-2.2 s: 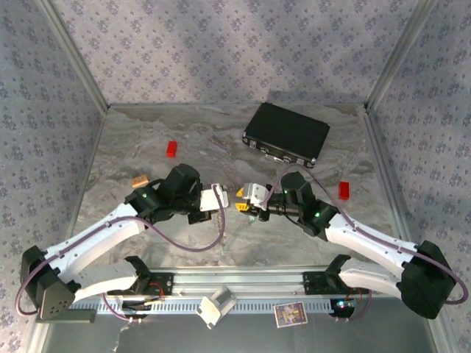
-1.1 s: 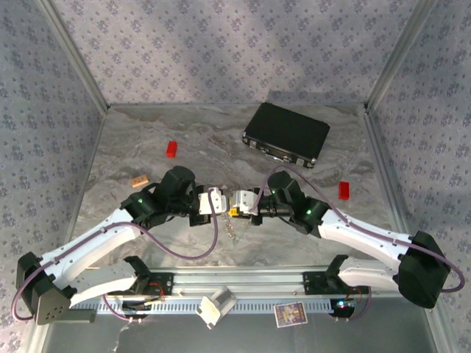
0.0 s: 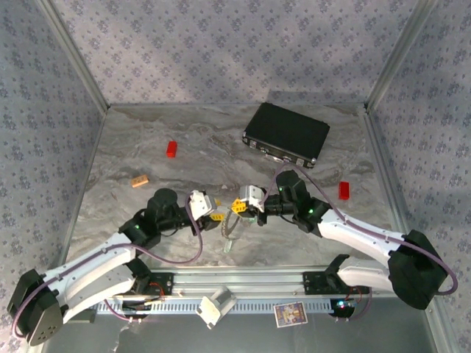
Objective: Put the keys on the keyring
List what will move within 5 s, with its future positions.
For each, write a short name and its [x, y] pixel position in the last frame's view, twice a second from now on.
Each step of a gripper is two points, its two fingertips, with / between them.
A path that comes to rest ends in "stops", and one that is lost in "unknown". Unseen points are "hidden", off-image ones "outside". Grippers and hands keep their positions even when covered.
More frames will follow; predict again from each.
large metal keyring with small rings: [229, 223] [228, 220] [228, 221] [230, 219] [229, 218] [232, 215] [221, 214] [210, 213] stops
key with pale green tag: [229, 245] [229, 247] [232, 251] [238, 243] [234, 243] [242, 235] [231, 235] [219, 235] [228, 232] stops
robot's left gripper: [220, 205]/[224, 215] [223, 205]/[226, 213] [227, 209]/[228, 215] [228, 210]/[229, 213] [228, 211]/[228, 211] [227, 205]/[227, 206] [216, 204]/[216, 204] [203, 198]/[204, 199] [205, 202]/[205, 202] stops
robot's right gripper: [232, 208]/[232, 208] [230, 209]/[230, 209] [230, 210]/[230, 210] [229, 210]/[229, 210] [229, 211]/[229, 208] [248, 196]/[257, 186] [258, 209]/[270, 205] [248, 218]/[259, 215] [245, 217]/[253, 218] [247, 219]/[255, 220] [255, 206]/[264, 204]

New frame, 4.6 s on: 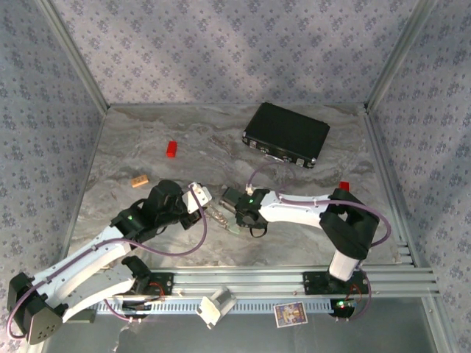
key with pale green tag: [233, 229] [228, 232] [223, 235] [227, 233] stops
robot's right gripper: [247, 218]/[255, 220] [260, 195]/[269, 193] [261, 191]/[268, 184] [259, 223]/[259, 214] [254, 222]/[253, 214] [252, 221]/[252, 221] [247, 222]/[247, 222] [250, 218]/[250, 218] [248, 215]/[248, 215] stops

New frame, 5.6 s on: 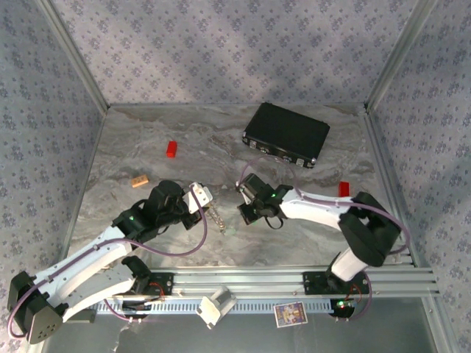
large metal keyring with small rings: [213, 214] [215, 216] [218, 217] [221, 219] [221, 219] [222, 219] [223, 219] [223, 219] [224, 220] stops
key with pale green tag: [228, 232] [229, 236] [230, 239] [230, 242] [233, 242] [234, 242] [235, 241] [236, 240] [235, 245] [234, 249] [234, 252]
robot's left gripper: [208, 203]/[208, 203] [210, 204]/[210, 204] [216, 210]/[216, 210] [218, 212]/[218, 212] [218, 212]/[218, 212] [218, 212]/[218, 212] [218, 212]/[218, 212] [218, 212]/[218, 212] [220, 213]/[220, 213] stops
robot's right gripper: [247, 211]/[247, 211] [237, 204]/[237, 204] [234, 210]/[234, 210] [228, 207]/[228, 207] [227, 211]/[227, 211] [225, 211]/[225, 211] [225, 209]/[225, 209] [226, 207]/[226, 207] [228, 209]/[231, 202] [234, 214]/[234, 205] [230, 216]/[229, 211]

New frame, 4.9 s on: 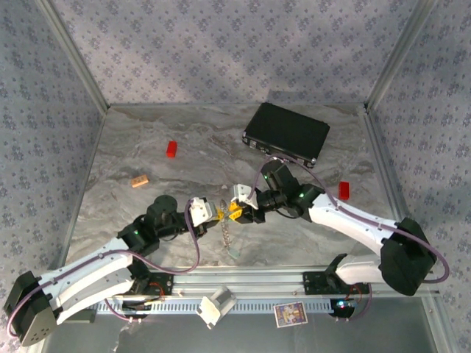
key with pale green tag: [233, 252] [239, 251] [236, 251] [234, 251] [240, 252] [237, 249] [242, 248] [244, 248] [248, 248] [242, 249] [234, 250]
key with bright green tag: [229, 217] [228, 218] [229, 219] [232, 219] [236, 220] stops
robot's left gripper: [223, 214]/[223, 214] [223, 215]/[223, 215] [221, 211]/[224, 217] [226, 212]/[227, 213] [228, 215]/[228, 215] [230, 212]/[230, 212] [230, 208]/[232, 213] [232, 215]/[232, 216] stops

